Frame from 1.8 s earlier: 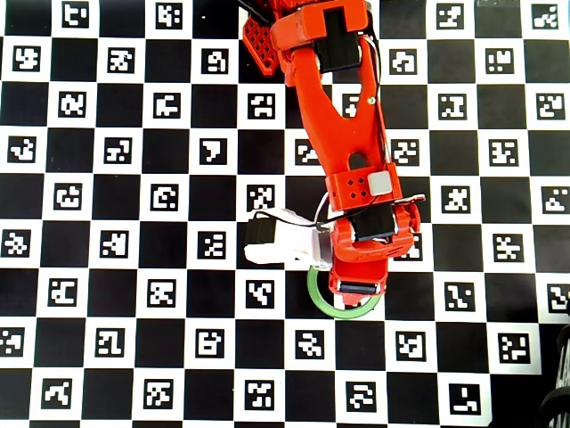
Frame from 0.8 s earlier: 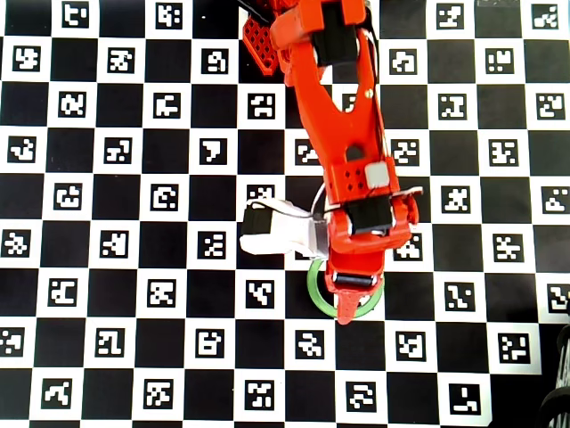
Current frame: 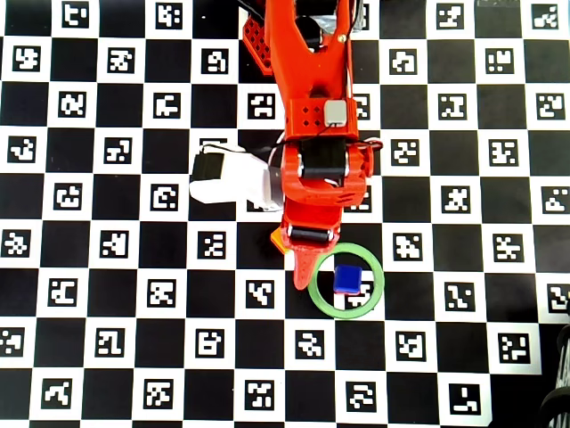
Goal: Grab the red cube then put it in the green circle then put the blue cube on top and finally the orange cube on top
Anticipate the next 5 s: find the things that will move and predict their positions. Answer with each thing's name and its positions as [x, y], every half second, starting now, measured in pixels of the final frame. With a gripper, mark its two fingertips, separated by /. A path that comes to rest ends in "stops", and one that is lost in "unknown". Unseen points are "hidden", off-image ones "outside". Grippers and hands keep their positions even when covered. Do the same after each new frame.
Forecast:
red robot gripper: [300, 287]/[310, 232] [287, 275]/[294, 225] [286, 276]/[292, 226] [289, 283]/[292, 230] [291, 284]/[289, 231] [294, 283]/[284, 231] [297, 282]/[280, 230] [307, 278]/[278, 228] [322, 273]/[281, 227] [315, 267]/[281, 227] [302, 256]/[280, 227]

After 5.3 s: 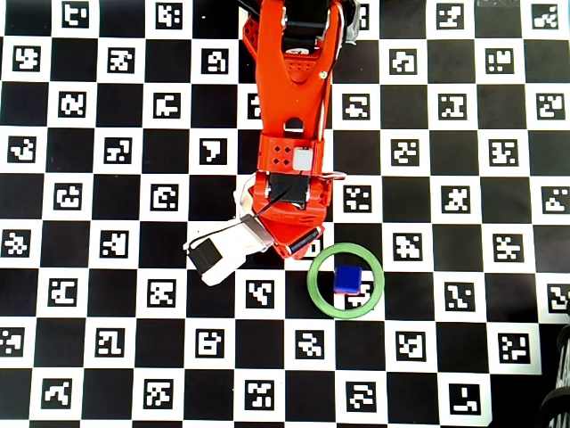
red robot gripper: [295, 248]/[280, 227] [300, 252]/[287, 230] [316, 263]/[310, 239] [332, 274]/[332, 248] [354, 289]/[356, 261] [364, 289]/[364, 262] [351, 294]/[353, 267] [344, 294]/[346, 267] [344, 293]/[346, 267] [344, 293]/[347, 267] [349, 296]/[351, 267]

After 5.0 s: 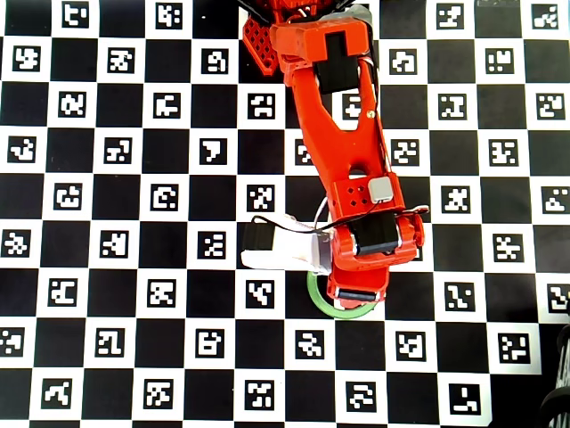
red robot gripper: [349, 295]/[351, 267] [347, 307]/[350, 266] [344, 318]/[350, 266] [345, 324]/[350, 263] [317, 299]/[324, 244] [270, 240]/[277, 208] [269, 188]/[268, 177] [283, 176]/[279, 169] [297, 165]/[291, 161] [302, 161]/[296, 159] [306, 158]/[299, 158]

